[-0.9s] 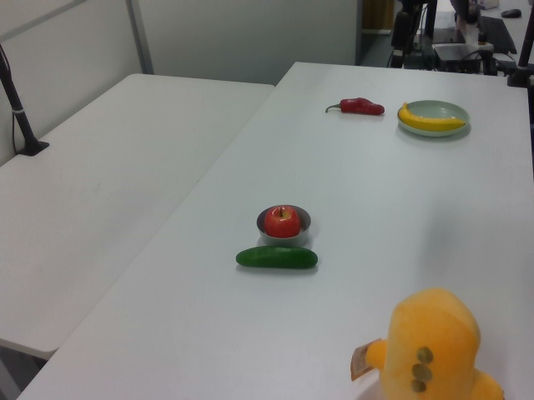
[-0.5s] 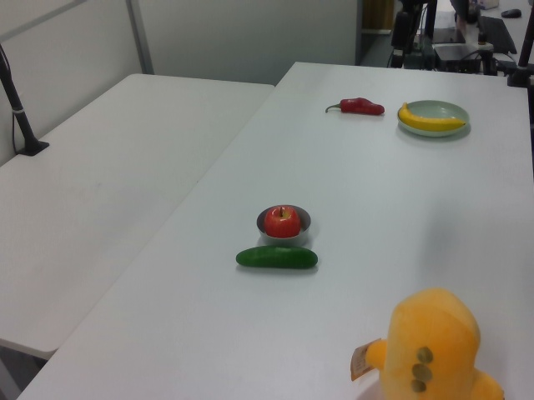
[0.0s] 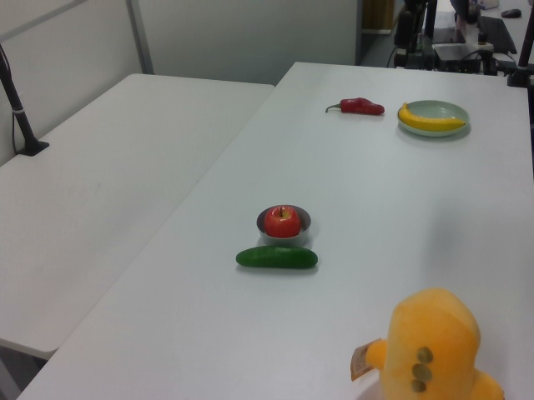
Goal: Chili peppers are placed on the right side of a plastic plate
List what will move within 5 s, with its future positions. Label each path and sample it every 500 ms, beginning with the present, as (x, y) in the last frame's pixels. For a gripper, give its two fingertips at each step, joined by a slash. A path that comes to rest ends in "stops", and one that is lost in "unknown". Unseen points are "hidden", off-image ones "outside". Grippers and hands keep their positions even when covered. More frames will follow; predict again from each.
red chili pepper: (360, 107) (360, 107) (360, 107) (360, 107) (360, 107) (360, 107) (360, 107) (359, 107) (358, 104) (366, 85) (385, 66)
gripper: (411, 54)/(402, 67) (426, 59)/(419, 73) (411, 43)/(407, 56) (385, 37)/(378, 52) (367, 62)/(359, 79) (361, 86)/(351, 103) (360, 92)/(351, 110) (363, 98)/(355, 112) (361, 100)/(357, 106) (361, 81)/(357, 88) (385, 59)/(381, 65)

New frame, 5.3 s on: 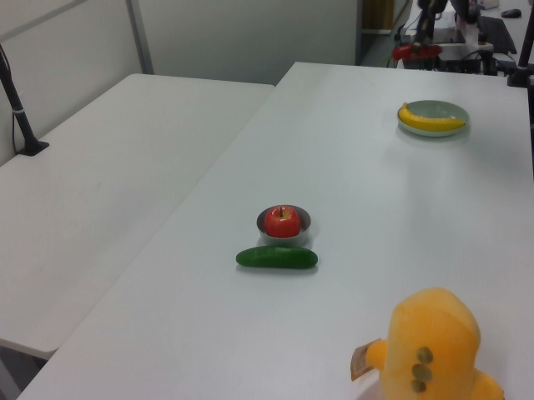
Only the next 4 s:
red chili pepper: (416, 52) (448, 60) (455, 72) (452, 91) (452, 98) stops
gripper: (415, 45)/(414, 51) (447, 51)/(447, 57) (454, 65)/(455, 71) (451, 82)/(452, 88) (451, 76)/(449, 92) (435, 49)/(426, 63) (434, 13)/(419, 22) (436, 18)/(419, 25) (425, 43)/(415, 53)

